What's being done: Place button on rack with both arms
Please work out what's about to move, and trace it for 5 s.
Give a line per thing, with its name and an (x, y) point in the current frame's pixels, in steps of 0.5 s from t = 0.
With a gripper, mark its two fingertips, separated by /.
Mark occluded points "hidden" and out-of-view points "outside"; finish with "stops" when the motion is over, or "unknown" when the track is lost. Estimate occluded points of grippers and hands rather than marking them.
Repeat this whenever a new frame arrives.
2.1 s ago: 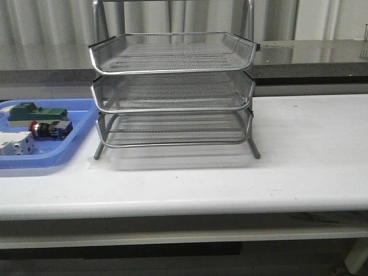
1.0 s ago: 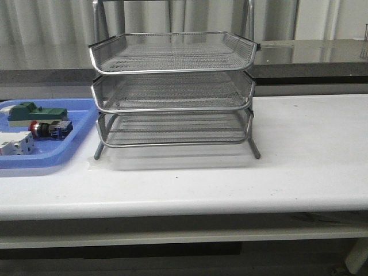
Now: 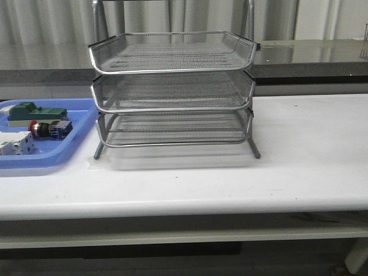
silver mesh middle tray: (173, 92) (173, 92) (173, 92) (173, 92) (173, 92) (172, 91) (171, 92) (170, 103) (168, 115) stops
robot's right gripper: outside outside (306, 56)/(332, 83) (248, 72)/(266, 95) (226, 87)/(241, 108) (226, 95)/(233, 105) (225, 100)/(231, 108) (236, 129)/(243, 139) (246, 146)/(254, 157) (243, 147)/(273, 176) (258, 101)/(292, 129)

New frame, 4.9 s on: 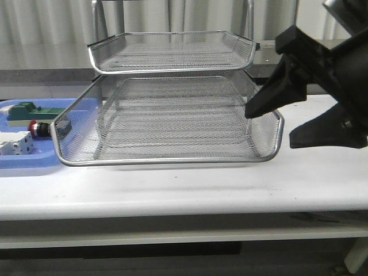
robot's right gripper: (253, 105)/(286, 134) (308, 126)/(352, 146) outside outside outside stops

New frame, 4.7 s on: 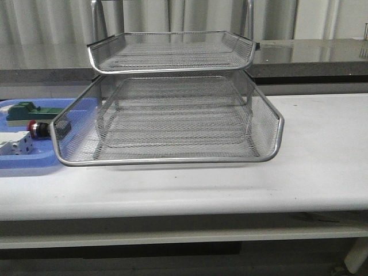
red-capped push button: (50, 129) (50, 129) (50, 129) (50, 129) (50, 129) (50, 129) (50, 129) (50, 129) (48, 129) (41, 101) (40, 65)
robot's left gripper: outside outside/(8, 40) (23, 76)/(39, 92) (36, 105)/(49, 122) (42, 112)/(53, 129) (44, 117)/(55, 135) (44, 120)/(55, 138) (46, 125)/(57, 142) (48, 132)/(54, 140) (44, 97)/(49, 105) (16, 62)/(22, 69)

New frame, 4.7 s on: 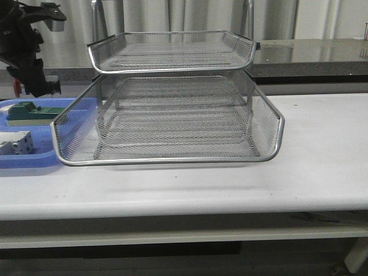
red-capped push button: (37, 87) (41, 54) (45, 21) (85, 25) (149, 79) (161, 110) (160, 115) stops
robot's left gripper: (37, 85)/(42, 92) (9, 50)/(17, 56) outside (103, 15)/(112, 19) (168, 95)/(178, 103) (171, 109)/(183, 118) (171, 106)/(191, 118) (165, 27)/(187, 30) outside outside outside

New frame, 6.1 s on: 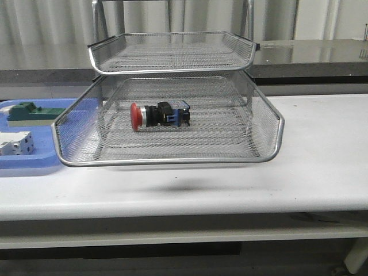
silver mesh middle tray: (167, 117) (167, 117) (167, 117) (167, 117) (167, 117) (167, 117) (167, 117) (170, 107) (172, 95) stops
red-capped push button: (160, 115) (160, 115) (160, 115) (160, 115) (160, 115) (160, 115) (160, 115) (165, 104) (167, 90) stops
robot's right gripper: outside outside outside outside (361, 144)/(361, 144) (242, 214)/(242, 214) (204, 207)/(204, 207) (206, 175)/(206, 175) (217, 134)/(217, 134) (218, 126)/(218, 126) (261, 91)/(261, 91)

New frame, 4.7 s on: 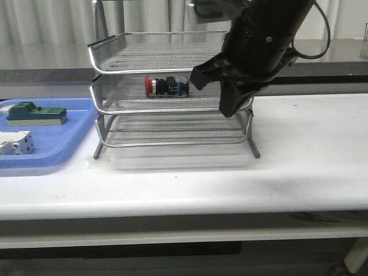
robot's right gripper: (223, 110)/(223, 110) (304, 75)/(304, 75) outside outside outside outside outside outside outside stops

